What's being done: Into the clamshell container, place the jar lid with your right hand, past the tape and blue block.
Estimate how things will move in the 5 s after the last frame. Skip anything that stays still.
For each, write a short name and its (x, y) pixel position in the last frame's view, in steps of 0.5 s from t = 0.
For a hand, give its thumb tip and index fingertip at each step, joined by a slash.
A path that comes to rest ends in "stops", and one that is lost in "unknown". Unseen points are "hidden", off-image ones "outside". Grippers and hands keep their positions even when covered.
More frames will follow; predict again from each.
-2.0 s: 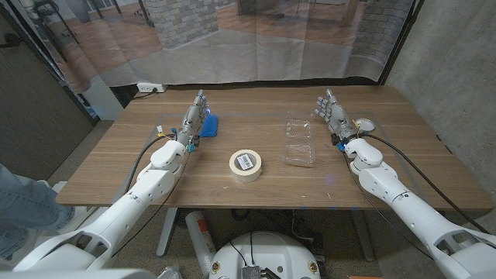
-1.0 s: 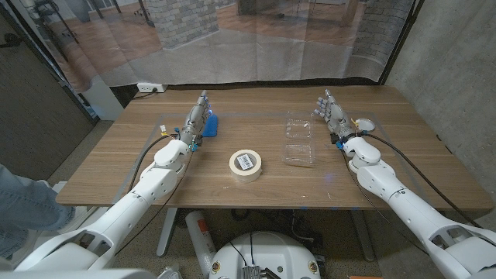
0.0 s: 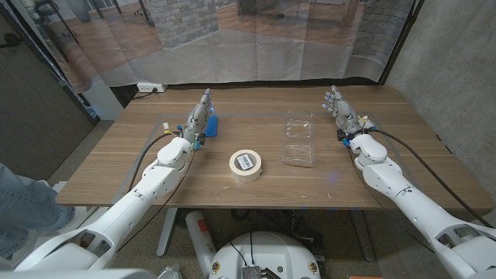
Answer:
right robot hand: (335, 89)/(332, 86) (336, 84)/(333, 86) (338, 82)/(336, 85) (341, 84)/(339, 87) (342, 85)/(341, 88) (341, 86)/(341, 87) (341, 86)/(342, 85) (340, 85)/(342, 84) (339, 86)/(342, 86) (341, 87)/(345, 87) (342, 88)/(348, 87)

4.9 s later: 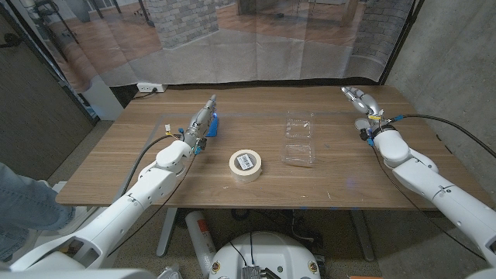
right robot hand: (342, 88)/(347, 87) (343, 89)/(350, 88) (346, 91)/(353, 88) (345, 93)/(354, 89) (345, 95)/(355, 89) (348, 97)/(358, 90) (348, 99)/(360, 91) (348, 103)/(361, 93) (348, 106)/(361, 94) stops

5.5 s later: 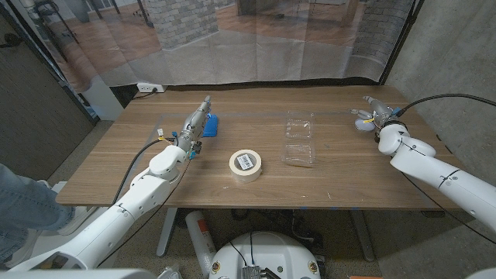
right robot hand: (351, 111)/(363, 97) (351, 112)/(363, 98) (350, 113)/(363, 100) (352, 115)/(366, 102) (351, 117)/(366, 104) (350, 118)/(365, 106) (350, 120)/(365, 107) (352, 121)/(367, 109) (351, 123)/(368, 111) stops

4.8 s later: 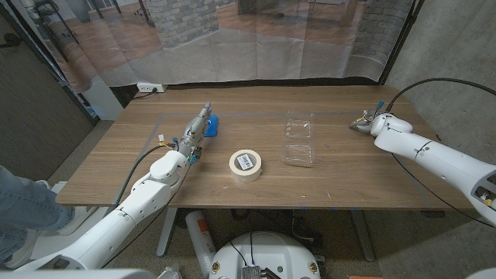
right robot hand: (349, 126)/(368, 113) (349, 126)/(369, 114) (350, 126)/(369, 114) (353, 126)/(370, 115) (355, 126)/(371, 116) (355, 126)/(371, 116) (356, 127)/(371, 116) (357, 128)/(371, 116) (357, 128)/(371, 115) (359, 125)/(370, 113) (360, 123)/(369, 110)

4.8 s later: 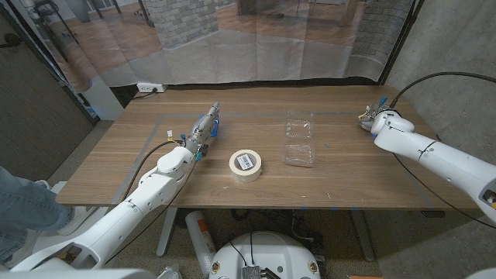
round silver jar lid: (369, 122) (369, 119) (368, 117) (363, 114) (358, 111) (354, 108) (348, 105) (342, 103) (337, 100) (333, 99) (329, 99)
right robot hand: (360, 124)/(370, 112) (360, 121)/(369, 108) (360, 119)/(367, 105) (355, 115)/(362, 102) (350, 110)/(356, 98) (345, 106)/(350, 94) (339, 103)/(343, 92) (332, 100)/(337, 89) (326, 97)/(330, 87) (322, 96)/(324, 85) (317, 95)/(319, 85)

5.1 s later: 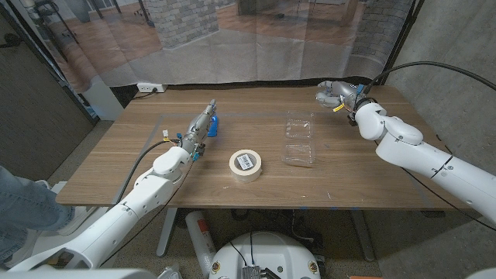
round silver jar lid: (328, 99) (321, 99) (315, 98) (310, 99) (307, 100) (304, 102) (303, 105) (301, 108) (301, 111) (300, 115) (299, 118)
right robot hand: (316, 95)/(318, 85) (308, 95)/(310, 85) (302, 95)/(304, 86) (298, 96)/(298, 86) (295, 97)/(295, 88) (293, 100)/(293, 90) (291, 102)/(291, 93) (290, 105)/(291, 97) (290, 109)/(291, 101) (290, 113)/(291, 106) (290, 116)/(291, 109)

